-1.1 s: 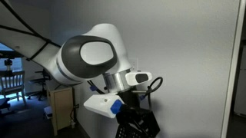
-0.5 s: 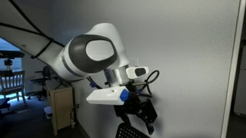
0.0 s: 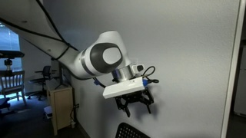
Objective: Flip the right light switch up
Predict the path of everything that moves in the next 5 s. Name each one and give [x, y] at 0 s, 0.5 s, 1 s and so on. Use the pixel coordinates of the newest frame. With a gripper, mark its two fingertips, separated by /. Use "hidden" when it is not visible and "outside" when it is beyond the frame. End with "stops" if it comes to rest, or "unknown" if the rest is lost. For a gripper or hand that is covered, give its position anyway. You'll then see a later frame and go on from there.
black two-finger gripper: [129, 117]/[150, 113] [128, 107]/[145, 100] [125, 96]/[138, 87] [123, 93]/[134, 84] [124, 92]/[133, 82] [125, 86]/[132, 77] [126, 81]/[131, 71] [127, 79]/[131, 70] [127, 79]/[132, 70] [127, 79]/[133, 69] [128, 78]/[135, 69]

